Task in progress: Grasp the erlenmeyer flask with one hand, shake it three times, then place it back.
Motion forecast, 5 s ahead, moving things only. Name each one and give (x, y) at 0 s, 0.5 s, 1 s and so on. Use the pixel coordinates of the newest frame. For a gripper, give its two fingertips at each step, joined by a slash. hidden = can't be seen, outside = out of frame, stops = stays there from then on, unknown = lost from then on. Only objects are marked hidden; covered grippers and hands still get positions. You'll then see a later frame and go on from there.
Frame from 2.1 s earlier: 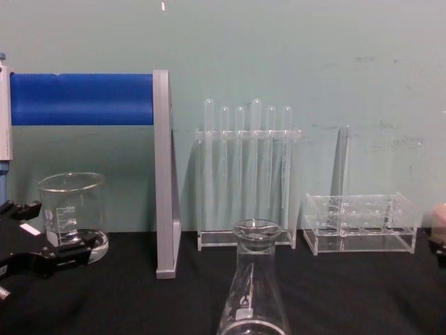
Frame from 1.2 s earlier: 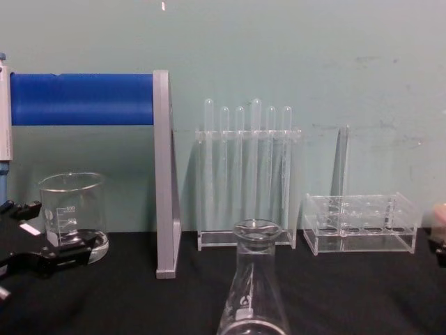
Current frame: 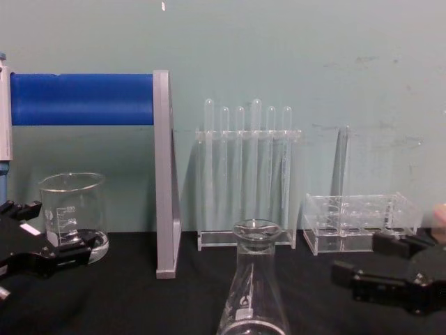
glass erlenmeyer flask: (255, 302) (255, 302) (255, 302) (255, 302) (255, 302) (255, 302) (255, 302) (264, 290) (295, 236) (311, 189) (309, 197)
robot's right gripper: (334, 267)/(374, 238) (289, 282)/(330, 250) (259, 278)/(301, 245) (235, 265)/(277, 233) (221, 259)/(263, 228) (222, 257)/(262, 228) (232, 249)/(253, 234) (239, 239)/(259, 227) (278, 175)/(300, 167) (298, 118)/(322, 113) (296, 125)/(321, 119)

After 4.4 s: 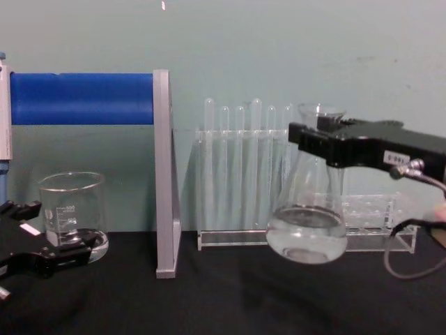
glass erlenmeyer flask: (311, 187) (309, 195) (307, 203) (301, 214) (259, 257) (216, 298) (223, 288) (241, 265) (318, 218) (330, 217) (277, 250)
robot's right gripper: (296, 126)/(320, 120) (297, 122)/(322, 116) (290, 141)/(314, 135) (286, 151)/(310, 145) (234, 195)/(257, 183) (181, 234)/(204, 214) (160, 256)/(183, 229) (211, 205)/(234, 189) (302, 161)/(327, 155) (322, 159)/(347, 154) (252, 188)/(275, 177)

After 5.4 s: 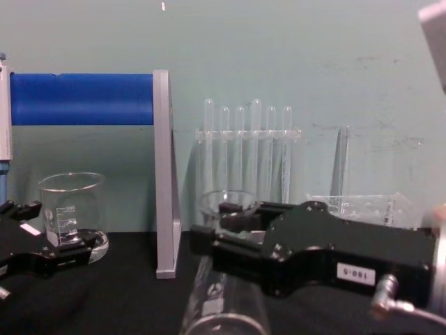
glass erlenmeyer flask: (226, 293) (212, 315) (218, 296) (291, 233) (354, 214) (325, 226) (269, 265) (228, 295) (232, 295) (269, 267) (307, 239)
robot's right gripper: (195, 231)/(219, 212) (164, 267)/(188, 239) (185, 235)/(208, 213) (269, 176)/(293, 166) (340, 160)/(365, 155) (308, 170)/(334, 164) (237, 203)/(261, 189) (195, 238)/(218, 216) (185, 242)/(208, 218) (227, 210)/(250, 195) (285, 181)/(308, 172)

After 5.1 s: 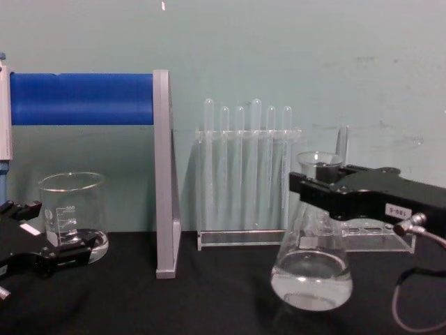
glass erlenmeyer flask: (314, 234) (335, 225) (324, 231) (297, 245) (282, 257) (270, 276) (264, 291) (262, 298) (259, 305) (258, 309) (258, 311)
robot's right gripper: (295, 177)/(318, 168) (324, 167)/(347, 160) (306, 173)/(329, 165) (272, 184)/(294, 173) (260, 194)/(282, 182) (249, 218)/(271, 205) (243, 232)/(264, 218) (240, 241)/(262, 227) (236, 252)/(258, 237) (234, 259)/(256, 244) (233, 262)/(255, 246)

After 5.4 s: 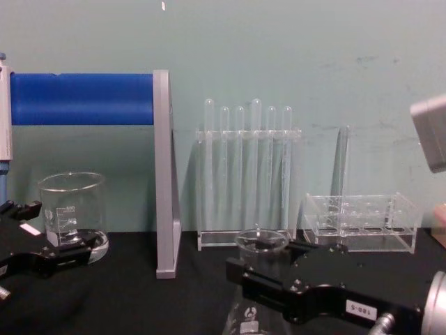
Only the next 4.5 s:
robot's right gripper: (232, 262)/(257, 245) (221, 270)/(267, 238) (221, 273)/(270, 238) (258, 296)/(300, 255) (332, 293)/(368, 252) (386, 200)/(440, 182) (381, 208)/(439, 190) (377, 232)/(433, 209) stops

